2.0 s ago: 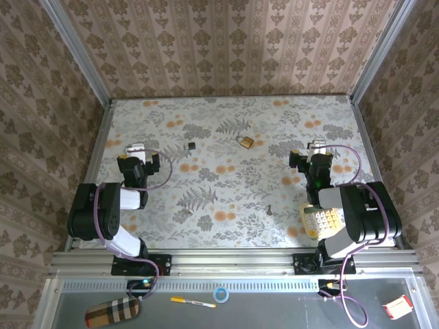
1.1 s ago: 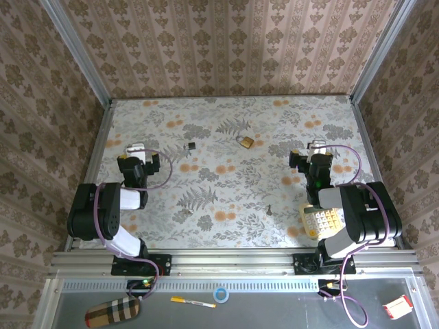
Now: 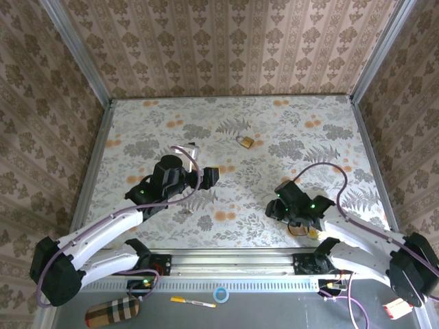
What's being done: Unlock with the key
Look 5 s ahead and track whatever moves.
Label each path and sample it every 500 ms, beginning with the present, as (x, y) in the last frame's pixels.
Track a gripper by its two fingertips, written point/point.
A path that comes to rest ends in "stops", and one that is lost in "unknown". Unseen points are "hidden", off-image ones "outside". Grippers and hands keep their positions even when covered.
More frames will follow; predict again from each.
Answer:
robot's left gripper: (194, 162)/(216, 168) (197, 170)/(219, 176) (197, 170)/(219, 175) (200, 172)/(222, 177) (218, 181)/(237, 180) (242, 195)/(250, 182) (256, 202)/(259, 186) (254, 194)/(255, 181) (253, 194)/(254, 180) (257, 194)/(258, 180) (257, 190)/(257, 183)
robot's right gripper: (270, 211)/(282, 216) (266, 211)/(273, 214) (267, 213)/(273, 216) (271, 215)/(272, 216) (270, 209)/(270, 209) (264, 197)/(264, 197) (257, 194)/(258, 194) (251, 191)/(252, 191) (252, 193)/(252, 193) (251, 191)/(251, 191) (253, 194)/(254, 194)

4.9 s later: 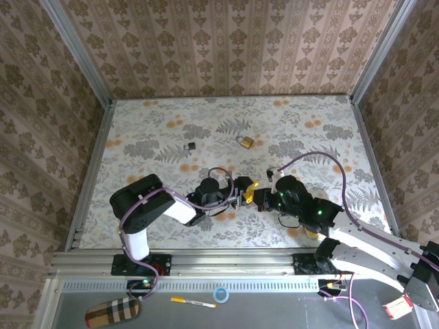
small brass key: (253, 191) (253, 191) (251, 189) (239, 173) (234, 163) (235, 164) (237, 165) (237, 166) (237, 167) hidden hidden
robot's left gripper: (257, 191)/(257, 183) (256, 188)/(256, 184) (254, 185)/(254, 185) (236, 162)/(236, 162) (232, 156)/(232, 156) (237, 155)/(237, 155) (238, 156)/(239, 156) (238, 155)/(238, 155) (237, 155)/(238, 154) (212, 154)/(221, 148) (194, 165)/(211, 161)
robot's right gripper: (253, 193)/(253, 193) (254, 194)/(254, 194) (255, 195)/(255, 195) (245, 180)/(256, 182) (241, 168)/(244, 172) (236, 172)/(239, 176) (235, 172)/(237, 174) (235, 172)/(236, 173) (236, 172)/(236, 172) (241, 173)/(242, 173) (246, 141)/(246, 141)

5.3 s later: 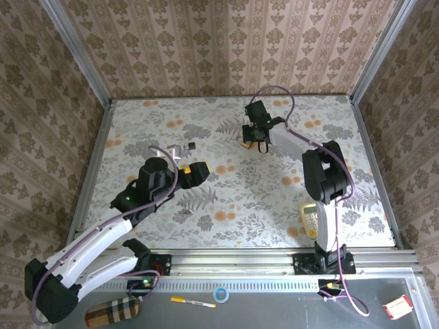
brass padlock: (245, 142) (245, 142) (247, 146) (252, 156) (256, 167) (257, 179) (257, 191) (257, 191) (257, 191) (249, 191) (237, 191)
robot's left gripper: (190, 169)/(207, 166) (188, 173)/(205, 170) (184, 172)/(201, 168) (182, 174)/(198, 170) (182, 177)/(198, 173) (199, 190)/(215, 185) (215, 197)/(231, 191) (236, 186)/(245, 186) (241, 187)/(249, 188) (241, 189)/(247, 191) (230, 187)/(231, 188)
robot's right gripper: (251, 134)/(251, 134) (252, 128)/(252, 127) (248, 133)/(249, 133) (252, 141)/(253, 141) (260, 155)/(261, 155) (260, 179)/(261, 179) (272, 176)/(273, 176) (288, 183)/(288, 183) (289, 187)/(290, 187) stops

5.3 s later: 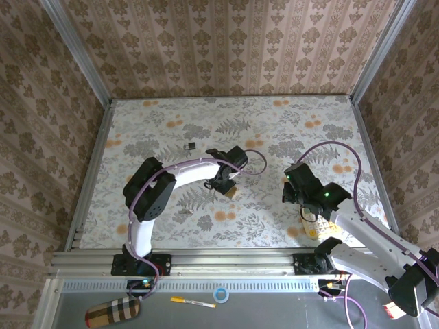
small brass key: hidden hidden hidden (287, 186) (286, 187) (285, 189) (285, 190) (285, 190) (276, 191) (260, 191) (244, 192)
robot's left gripper: (219, 186)/(219, 186) (220, 179)/(224, 186) (210, 168)/(227, 173) (216, 191)/(237, 181) (219, 199)/(236, 187) (221, 195)/(238, 182) (221, 199)/(235, 187) (221, 199)/(231, 190) (222, 197)/(229, 191) (226, 185)/(231, 177) (224, 186)/(227, 177)
robot's right gripper: (291, 189)/(291, 189) (290, 190)/(290, 190) (291, 191)/(292, 191) (291, 190)/(291, 190) (289, 194)/(289, 194) (287, 195)/(287, 195) (287, 195)/(287, 195) (287, 196)/(287, 196) (282, 196)/(282, 196) (256, 192)/(257, 192) (242, 195)/(243, 195)

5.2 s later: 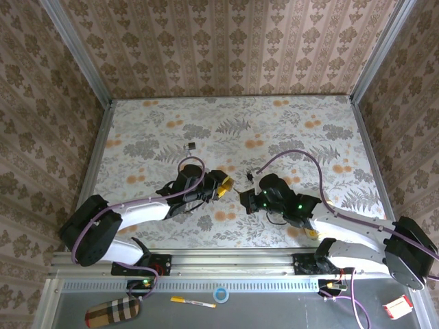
robot's left gripper: (225, 186)/(228, 177) (227, 187)/(229, 178) (228, 188)/(231, 180) (229, 189)/(231, 180) (228, 189)/(231, 181) (227, 190)/(230, 181) (228, 190)/(231, 181) (229, 190)/(232, 182) stops

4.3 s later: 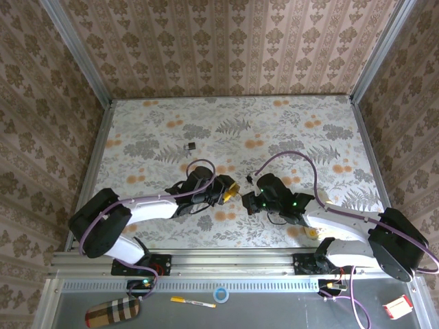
brass padlock: (232, 189) (233, 188) (230, 186) (230, 188) (230, 186) (228, 182) (225, 182) (226, 180) (221, 172) (216, 167) (212, 175)
small brass key: (241, 196) (241, 195) (240, 192) (238, 193) (237, 191) (235, 187) (233, 186) (233, 183) (229, 177) (225, 174) (221, 181)
robot's left gripper: (231, 192)/(234, 184) (231, 191)/(235, 183) (230, 189)/(233, 181) (229, 190)/(233, 182) (229, 190)/(234, 183) (227, 185)/(231, 177) (224, 184)/(228, 177) (225, 182)/(229, 175) (223, 178)/(226, 171) (218, 169)/(222, 163) (207, 180)/(214, 176)
robot's right gripper: (242, 198)/(243, 198) (243, 197)/(243, 197) (240, 194)/(241, 194) (239, 195)/(239, 195) (238, 196)/(239, 195) (236, 191)/(236, 190) (234, 189)/(234, 189) (231, 186)/(232, 186) (230, 182)/(230, 182) (225, 174)/(225, 174) (233, 175)/(245, 176)

